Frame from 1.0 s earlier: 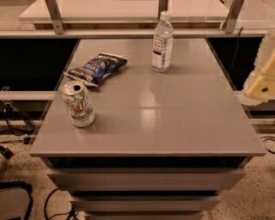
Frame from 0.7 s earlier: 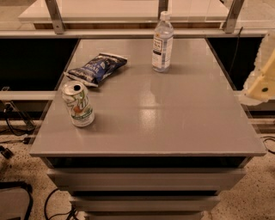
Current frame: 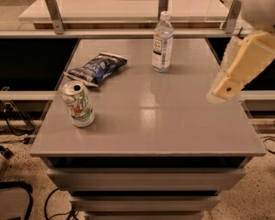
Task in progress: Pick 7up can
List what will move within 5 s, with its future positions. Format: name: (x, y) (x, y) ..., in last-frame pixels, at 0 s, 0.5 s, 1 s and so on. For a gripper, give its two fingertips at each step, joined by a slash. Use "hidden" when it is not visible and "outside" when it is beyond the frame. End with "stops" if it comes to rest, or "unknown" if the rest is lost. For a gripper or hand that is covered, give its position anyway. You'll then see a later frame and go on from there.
robot gripper: (210, 98)/(221, 2) (188, 101)/(193, 13) (170, 104)/(173, 23) (151, 107)/(155, 32) (128, 112)/(135, 40) (109, 120)/(122, 49) (92, 126)/(107, 58) (80, 130)/(96, 64) (69, 133)/(86, 68) (60, 134)/(77, 75) (53, 132)/(69, 82)

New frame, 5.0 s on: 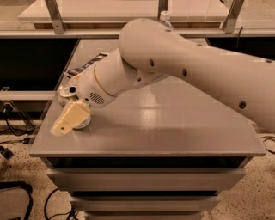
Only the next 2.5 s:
7up can: (74, 106) (68, 111) (69, 109) (74, 101) (79, 90) (81, 83)
robot gripper: (53, 132)/(69, 82) (53, 124)/(65, 94) (56, 117)/(66, 95) (61, 109)/(72, 88) (67, 97)/(77, 77) (70, 90)/(80, 70)

